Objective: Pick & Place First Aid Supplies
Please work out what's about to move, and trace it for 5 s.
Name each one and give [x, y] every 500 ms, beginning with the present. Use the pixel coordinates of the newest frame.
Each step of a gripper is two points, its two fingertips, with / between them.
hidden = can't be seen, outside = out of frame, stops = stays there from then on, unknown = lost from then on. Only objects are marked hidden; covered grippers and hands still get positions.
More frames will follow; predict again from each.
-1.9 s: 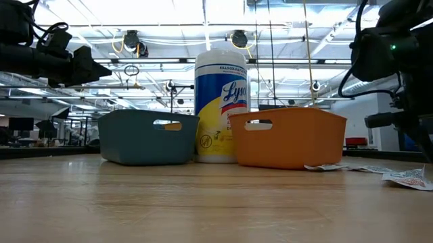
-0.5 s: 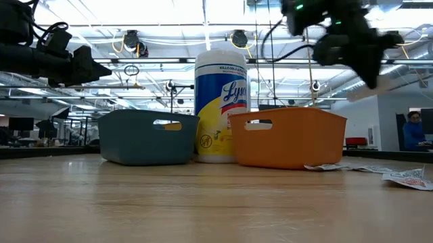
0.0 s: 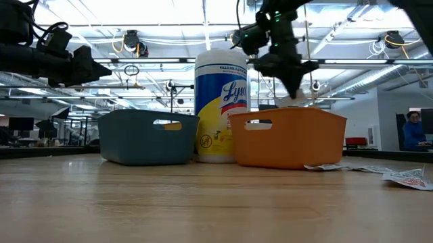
robot's right gripper: [299, 94]/[299, 94] [272, 110]/[272, 110] [264, 137]/[264, 137] [256, 122]/[264, 122] [265, 95]/[264, 97] [317, 81]/[303, 86] [404, 61]/[365, 72] outside outside outside outside

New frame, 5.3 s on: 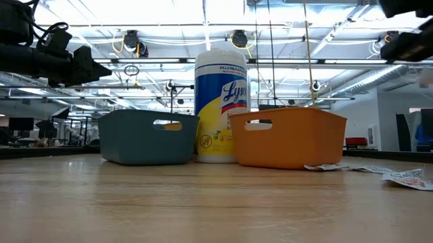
white first aid packet: [428, 78] [370, 85] [312, 93] [302, 108] hidden hidden hidden hidden hidden hidden hidden
robot's right gripper: outside [374, 78]/[374, 78] [313, 93]/[313, 93] [291, 107]/[291, 107] [260, 120]/[260, 120] [257, 132]/[258, 132] [257, 117]/[264, 119] [271, 99]/[270, 101] [302, 80]/[290, 85] [399, 32]/[351, 47] outside/[417, 36]

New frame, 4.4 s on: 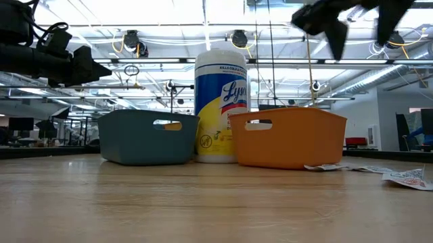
long white wrapped bandage: hidden hidden hidden hidden hidden hidden [407, 69] [349, 72] [308, 90] [298, 105] [270, 107]
robot's right gripper: [371, 48]/[335, 59] outside/[412, 20] outside/[430, 119] outside outside outside outside [317, 73]/[317, 73] [298, 89]/[298, 89] [287, 103]/[287, 103] [265, 104]/[265, 104]

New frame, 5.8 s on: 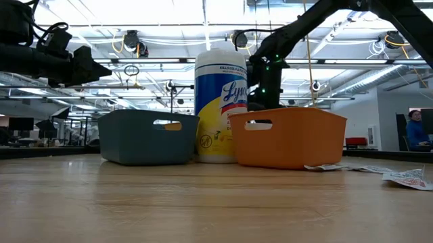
red and white sachet: hidden hidden hidden hidden hidden hidden hidden hidden hidden [408, 82] [321, 90]
robot's right gripper: [264, 135]/[268, 135] [275, 118]/[285, 117] [301, 109]/[315, 108] [348, 100]/[361, 102] [404, 97]/[416, 100] outside outside outside outside [399, 82]/[399, 82] [309, 88]/[309, 88]

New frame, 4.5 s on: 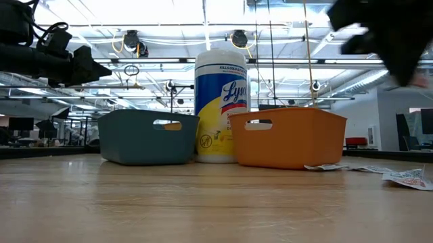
red and white sachet: [408, 82] [321, 90] [300, 105] hidden hidden hidden hidden hidden hidden hidden hidden
robot's right gripper: [399, 82]/[399, 82] [309, 88]/[309, 88] [299, 122]/[299, 122] [299, 124]/[299, 124] [303, 97]/[309, 99] [343, 96]/[351, 98] outside outside outside outside outside

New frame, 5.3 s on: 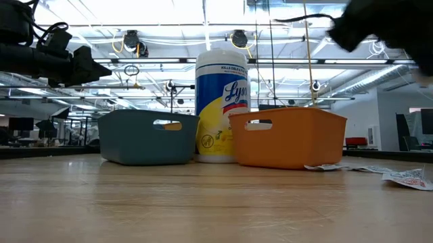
robot's right gripper: [426, 73]/[427, 73] [323, 96]/[323, 96] [296, 112]/[296, 112] [294, 124]/[296, 123] [294, 111]/[304, 112] [315, 92]/[322, 97] outside outside outside outside outside

